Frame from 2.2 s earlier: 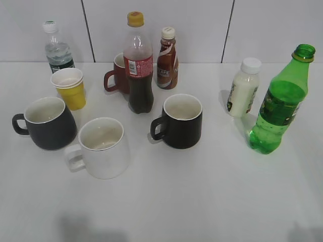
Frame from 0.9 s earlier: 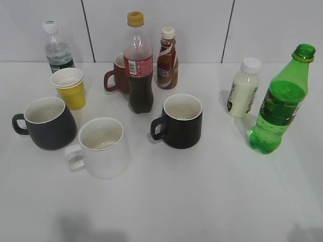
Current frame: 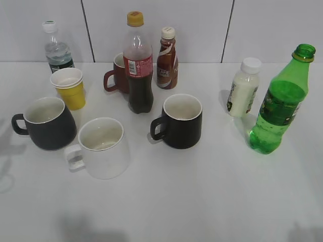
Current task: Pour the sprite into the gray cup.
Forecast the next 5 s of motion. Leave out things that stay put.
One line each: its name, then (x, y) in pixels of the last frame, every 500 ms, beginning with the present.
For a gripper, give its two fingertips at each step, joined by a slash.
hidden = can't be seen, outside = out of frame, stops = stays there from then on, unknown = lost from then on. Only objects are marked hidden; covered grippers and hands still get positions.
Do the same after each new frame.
gray mug: (48, 124) (48, 124) (48, 123) (49, 122) (51, 120) (59, 118) (68, 120) (68, 120) (67, 120) (63, 120) (38, 105)
robot's left gripper: outside (9, 129)/(21, 130) (19, 132)/(31, 133) (15, 127)/(27, 128) (25, 114)/(36, 116) (34, 110)/(45, 113) (41, 115)/(54, 121) (43, 109)/(56, 115) (49, 113)/(54, 115) (46, 112)/(48, 113) (13, 95)/(15, 96)

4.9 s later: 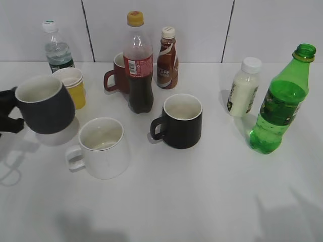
gray mug: (44, 105) (34, 104) (37, 103) (37, 102) (41, 103) (61, 107) (105, 123) (128, 131) (137, 137) (143, 146) (144, 142)
green Sprite bottle: (281, 102) (281, 102) (281, 102) (280, 101) (272, 94) (261, 81) (241, 75) (216, 66) (208, 65) (200, 61) (198, 69)
robot's left gripper: (22, 97)/(24, 98) (4, 91)/(6, 92) (10, 93)/(13, 94) (10, 92)/(12, 93) (12, 93)/(14, 94) (31, 89)/(33, 90) (84, 101)/(86, 103) (104, 102)/(105, 104) (114, 107)/(116, 109) (120, 115)/(122, 117) (121, 114)/(123, 116)
robot's right gripper: outside outside (298, 131)/outside (270, 125)/(304, 122) (260, 117)/(277, 116) (258, 100)/(275, 94) (242, 95)/(255, 82) (233, 78)/(241, 59) (225, 70)/(230, 51) (215, 62)/(216, 43) (213, 60)/(215, 41)

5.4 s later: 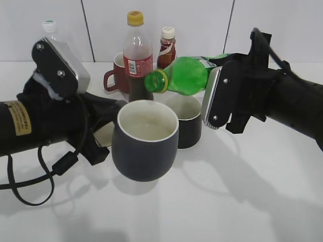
gray mug: (144, 140) (133, 116) (66, 73) (36, 81) (37, 105) (39, 114) (39, 117) stops
green Sprite bottle: (196, 74) (220, 46) (265, 56) (298, 72) (295, 72) (295, 72) (294, 71) (300, 67) (293, 88) (288, 98) (286, 98)
robot's left gripper: (121, 109)/(122, 111) (111, 89)/(113, 91) (16, 53)/(19, 54) (12, 79)/(14, 79) (11, 104)/(13, 105) (14, 113)/(16, 113) (11, 115)/(19, 116) outside/(8, 121) outside outside outside
robot's right gripper: (209, 81)/(213, 63) (224, 66)/(238, 53) (260, 88)/(278, 84) (283, 93)/(301, 92) (282, 93)/(300, 91) (282, 93)/(300, 92) (283, 92)/(300, 91) (287, 83)/(305, 82) (279, 119)/(296, 119) (269, 115)/(302, 115) outside

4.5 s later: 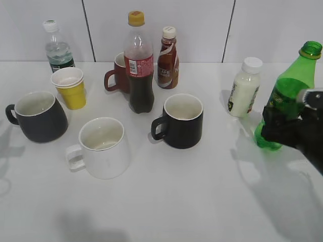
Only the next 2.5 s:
robot's right gripper: (269, 114)/(303, 114) outside outside outside stops

